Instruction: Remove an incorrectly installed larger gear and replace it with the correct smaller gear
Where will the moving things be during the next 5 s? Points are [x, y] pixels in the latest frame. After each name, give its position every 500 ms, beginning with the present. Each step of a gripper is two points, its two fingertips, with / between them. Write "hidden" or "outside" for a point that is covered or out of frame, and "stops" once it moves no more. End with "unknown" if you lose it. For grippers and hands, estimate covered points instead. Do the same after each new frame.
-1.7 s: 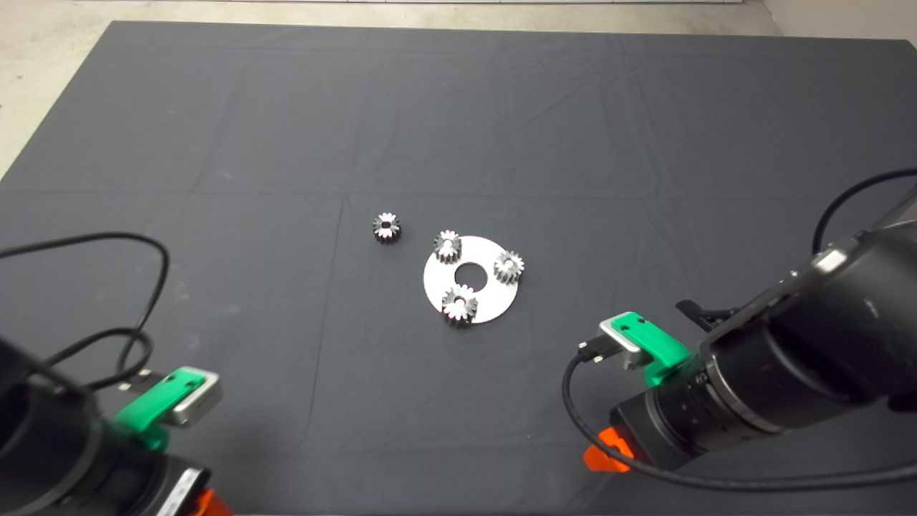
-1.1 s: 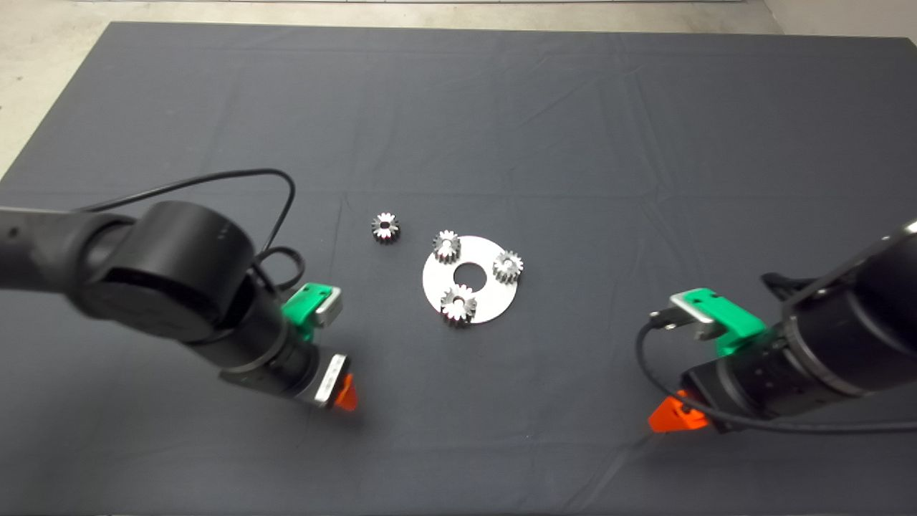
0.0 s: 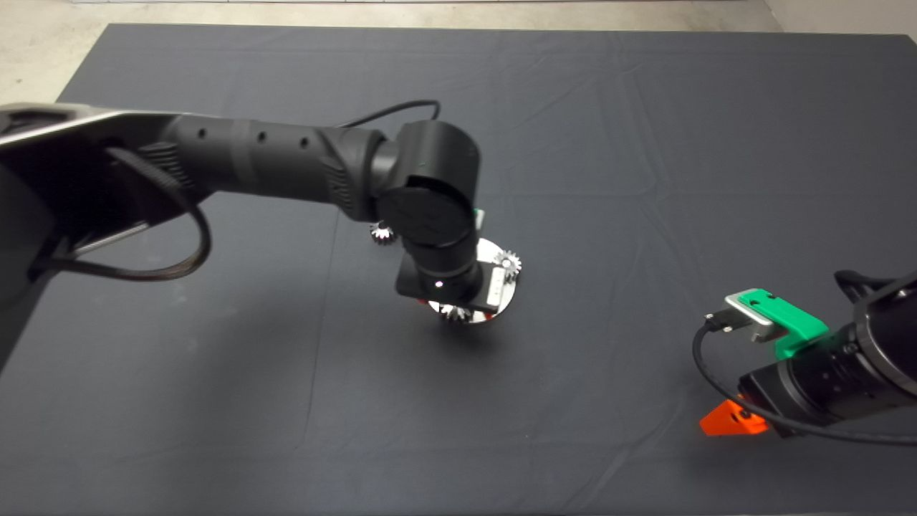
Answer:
robot's left gripper: [435, 305]/[485, 313] [461, 286]/[507, 293] [437, 278]/[490, 285] [420, 279]/[474, 287] [442, 285]/[497, 297] [439, 312]/[493, 322] [425, 310]/[477, 319] [437, 310]/[481, 318] [442, 311]/[479, 318] [442, 310]/[476, 316] [445, 308]/[474, 313]

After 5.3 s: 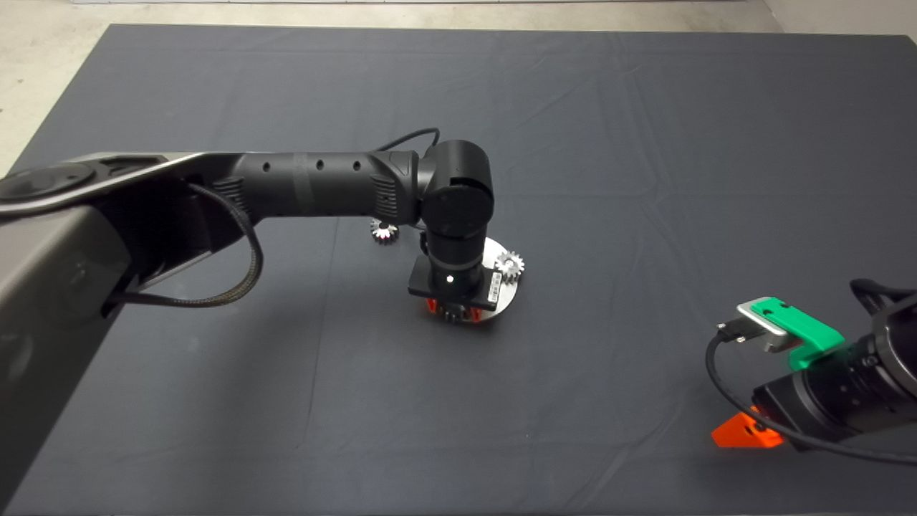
large silver gear: [454, 304] [454, 302] [453, 301] [455, 251] [406, 240] [335, 259] [316, 272] [311, 276] stops
robot's left gripper: [445, 308]/[473, 313] [447, 306]/[471, 311] [447, 306]/[470, 310] [444, 236]/[468, 240] [424, 247]/[447, 251] [312, 272]/[336, 273] [306, 280]/[330, 281] [303, 279]/[331, 281] [295, 279]/[327, 281] [316, 264]/[345, 269] [327, 197]/[365, 204]
robot's right gripper: [727, 441]/[797, 413] [727, 441]/[796, 413] [725, 442]/[795, 413] [724, 447]/[793, 419] [725, 450]/[794, 420] [725, 452]/[794, 422] [721, 454]/[788, 422] [720, 454]/[788, 422] [720, 455]/[787, 422] [716, 461]/[784, 429] [716, 474]/[785, 444]

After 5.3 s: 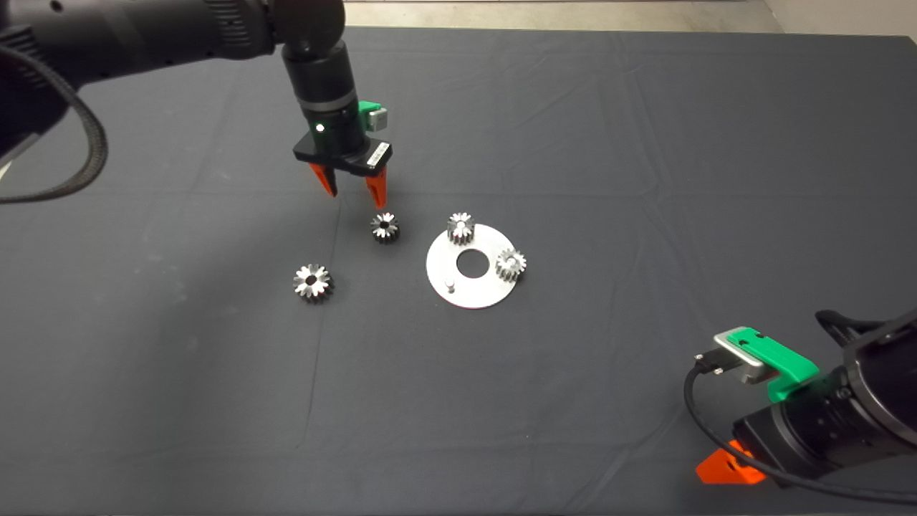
small silver gear: [384, 228] [384, 228] [384, 228] [384, 228] [384, 228] [384, 228] [384, 228] [384, 228] [383, 227] [379, 210] [395, 190]
robot's left gripper: [341, 195]/[379, 202] [364, 222]/[398, 229] [361, 214]/[395, 222] [367, 214]/[401, 223] [367, 215]/[401, 223] [364, 225]/[397, 233] [370, 228]/[399, 234] [377, 229]/[397, 234] [378, 230]/[396, 234] [373, 205]/[388, 209] [379, 183]/[393, 186]
robot's right gripper: [712, 476]/[781, 445] [709, 486]/[777, 451] [700, 493]/[766, 454] [698, 490]/[765, 453] [697, 486]/[764, 450] [696, 475]/[764, 441] [697, 473]/[766, 439] [697, 474]/[766, 440] [697, 475]/[765, 440] [692, 476]/[759, 439] [689, 476]/[756, 439]

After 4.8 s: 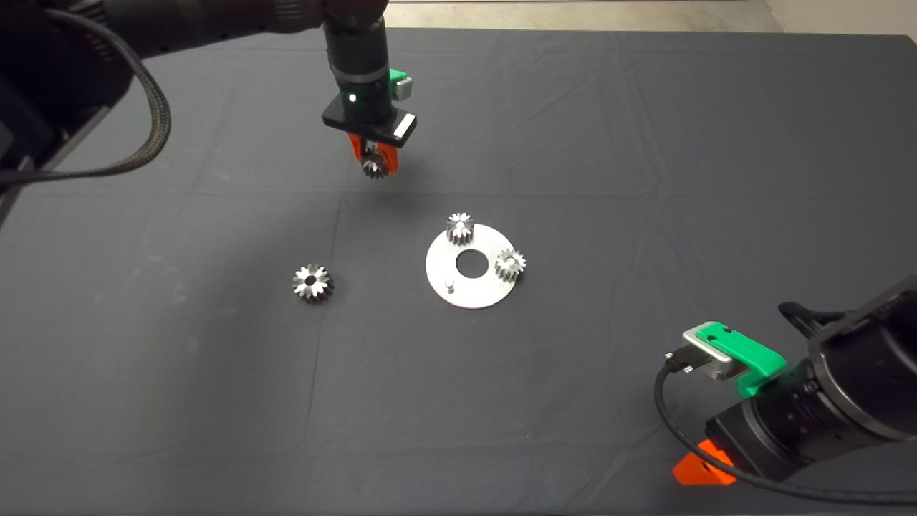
small silver gear: [375, 165] [424, 228] [449, 252] [457, 258] [453, 256] [449, 253] [448, 259] [447, 267] [446, 276] stops
robot's left gripper: [372, 166]/[387, 170] [412, 221]/[428, 225] [443, 253]/[461, 259] [452, 251]/[470, 257] [446, 232]/[462, 239] [445, 245]/[461, 252] [443, 248]/[458, 254] [442, 272]/[457, 278] stops
robot's right gripper: [690, 477]/[757, 440] [681, 446]/[750, 413] [659, 330]/[730, 312] [642, 320]/[710, 299] stops

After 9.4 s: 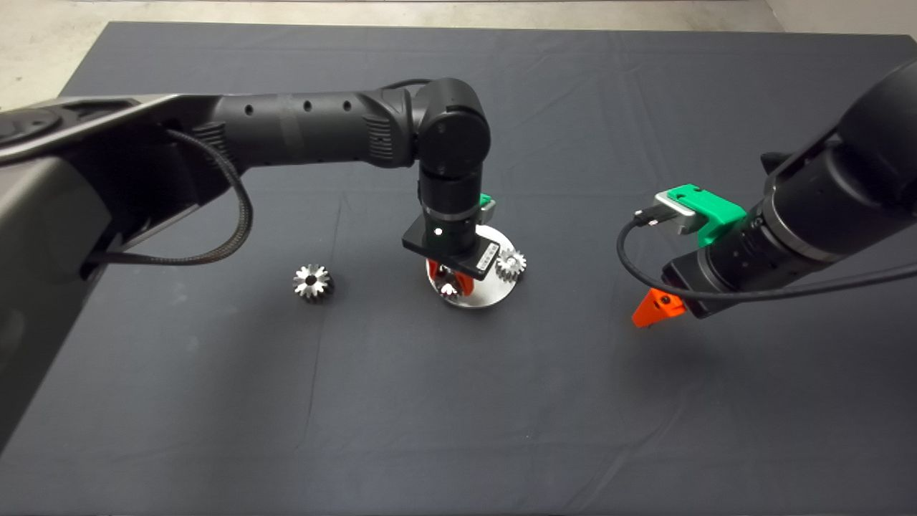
small silver gear: [450, 288] [451, 287] [452, 286] [448, 284] [449, 287] [449, 289] [449, 289] [449, 289] [449, 286] [446, 269] [444, 252]
robot's left gripper: [447, 283]/[460, 288] [454, 286]/[467, 291] [450, 282]/[463, 287] [445, 278]/[457, 283] [448, 282]/[460, 288] [447, 287]/[460, 292] [442, 279]/[455, 283] [442, 277]/[454, 281] [442, 277]/[454, 281] [442, 272]/[455, 276] [439, 246]/[451, 250]

